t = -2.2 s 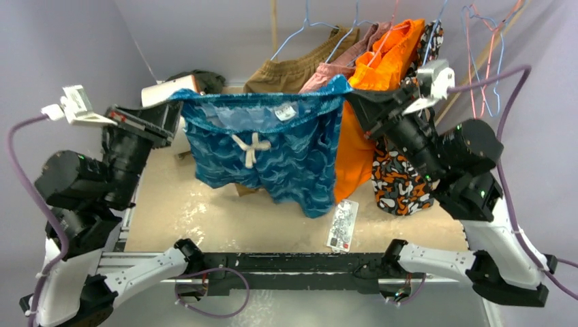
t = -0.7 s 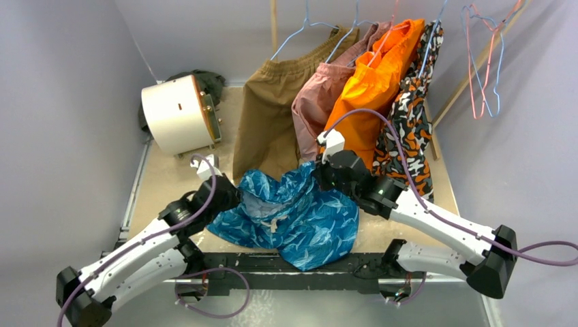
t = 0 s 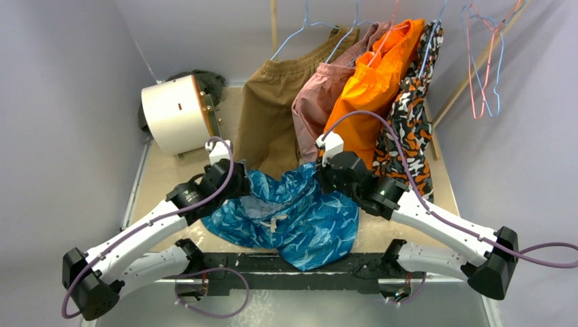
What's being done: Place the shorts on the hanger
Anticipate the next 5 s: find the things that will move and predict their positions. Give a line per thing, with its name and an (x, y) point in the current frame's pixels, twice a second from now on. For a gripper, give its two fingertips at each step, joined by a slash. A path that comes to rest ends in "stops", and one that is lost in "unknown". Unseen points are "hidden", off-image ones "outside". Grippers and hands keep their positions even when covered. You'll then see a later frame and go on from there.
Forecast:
robot's left gripper: (230, 185)/(248, 183) (231, 185)/(251, 186) (234, 178)/(254, 184) (247, 182)/(263, 193) (253, 184)/(268, 195) (257, 189)/(271, 201) (260, 193)/(273, 204) (260, 189)/(260, 190) (238, 188)/(239, 187) (234, 189)/(234, 188) (230, 180)/(230, 180)
robot's right gripper: (316, 174)/(316, 174) (319, 176)/(319, 176) (331, 168)/(331, 168) (337, 167)/(337, 167) (343, 163)/(343, 163) (344, 162)/(344, 162) (344, 161)/(344, 161) (333, 162)/(333, 162) (305, 165)/(313, 162) (310, 179)/(325, 172) (311, 202)/(325, 198)

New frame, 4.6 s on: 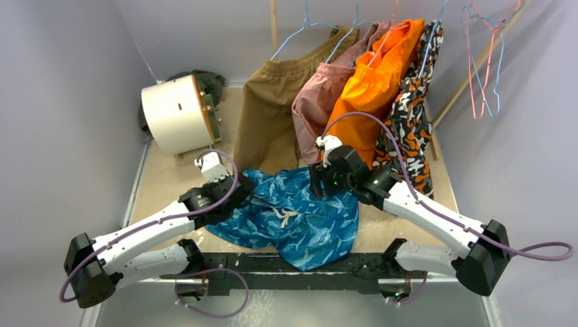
blue patterned shorts: (288, 215) (287, 215) (286, 214) (285, 213) (285, 213) (283, 205) (279, 167) (283, 173) (291, 197) (297, 210) (297, 210)
robot's left gripper: (232, 189)/(233, 188) (230, 180)/(230, 179) (232, 170)/(233, 169) (232, 169)/(233, 169) (232, 170)/(233, 170) (229, 169)/(230, 168) (193, 123)/(194, 123) (181, 107)/(181, 108) (235, 139)/(236, 139) (242, 174)/(243, 174) (247, 178)/(250, 178)
robot's right gripper: (311, 188)/(327, 181) (308, 215)/(324, 209) (308, 218)/(327, 212) (306, 203)/(322, 201) (309, 185)/(318, 184) (314, 174)/(314, 174) (367, 108)/(367, 108) (377, 100)/(377, 100) (324, 131)/(324, 131) (323, 171)/(323, 171) (319, 172)/(323, 171)

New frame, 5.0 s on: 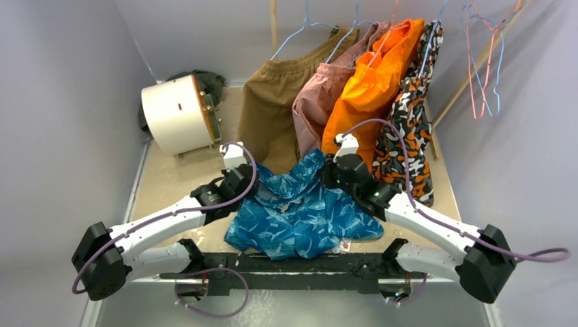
robot's left gripper: (247, 178)/(251, 178) (239, 182)/(254, 180) (225, 158)/(244, 156) (212, 149)/(231, 146) (213, 157)/(231, 155) (217, 158)/(234, 157) (223, 159)/(239, 159) stops
robot's right gripper: (318, 172)/(323, 171) (317, 167)/(332, 162) (323, 94)/(343, 88) (400, 34)/(421, 39) (463, 76)/(482, 91) (464, 92)/(479, 117) (485, 83)/(499, 113) (478, 87)/(493, 115) (473, 84)/(484, 100) (465, 90)/(480, 112) (448, 82)/(466, 102)

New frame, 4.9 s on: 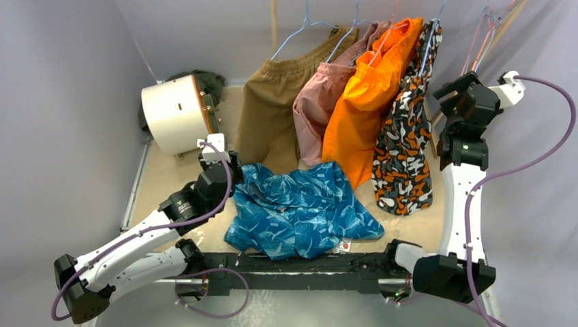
robot's right gripper: (448, 85)/(465, 104) (449, 87)/(468, 108) (451, 93)/(468, 113) (466, 89)/(489, 111) (474, 87)/(496, 110) (475, 94)/(496, 118) (477, 88)/(497, 112) (476, 86)/(490, 102) (472, 95)/(477, 100) (463, 92)/(463, 92) (464, 90)/(464, 90)

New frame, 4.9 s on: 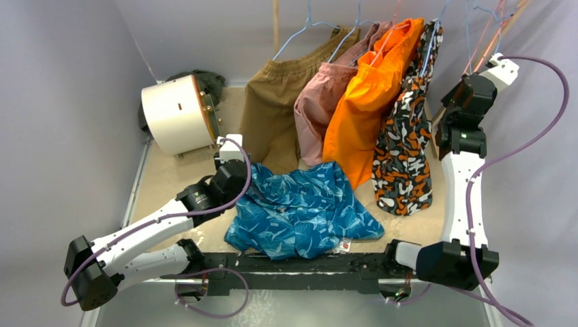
pink wire hanger: (480, 53) (478, 59) (475, 57) (472, 57) (469, 58) (463, 59) (453, 58) (446, 57) (440, 57) stops
blue wire hanger: (485, 52) (484, 58) (485, 58) (487, 59) (491, 62) (491, 62) (479, 59) stops
robot's right gripper: (464, 90)/(464, 90) (467, 93)/(467, 93) (460, 94)/(460, 94) (462, 86)/(462, 86) (466, 89)/(466, 89) (459, 94)/(459, 94) (449, 86)/(449, 86) (434, 101)/(442, 104) (446, 73)/(472, 83) (445, 56)/(467, 68) (445, 53)/(465, 66)

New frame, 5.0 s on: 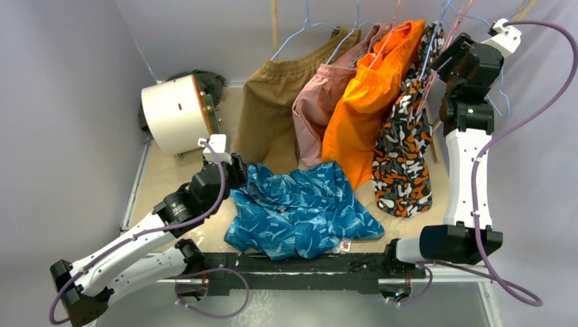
pink wire hanger: (441, 59) (440, 58) (443, 58) (449, 56) (448, 61) (447, 67) stops
blue wire hanger: (479, 57) (486, 59) (478, 56) (475, 54) (478, 57) (484, 63) (486, 66) (483, 66) stops
robot's right gripper: (445, 53)/(464, 66) (446, 48)/(462, 57) (448, 48)/(453, 51) (455, 46)/(455, 46) (455, 47)/(455, 47) (456, 54)/(456, 54) (449, 57)/(449, 57) (450, 55)/(450, 55) (455, 55)/(455, 55) (450, 54)/(450, 54) (447, 56)/(447, 56)

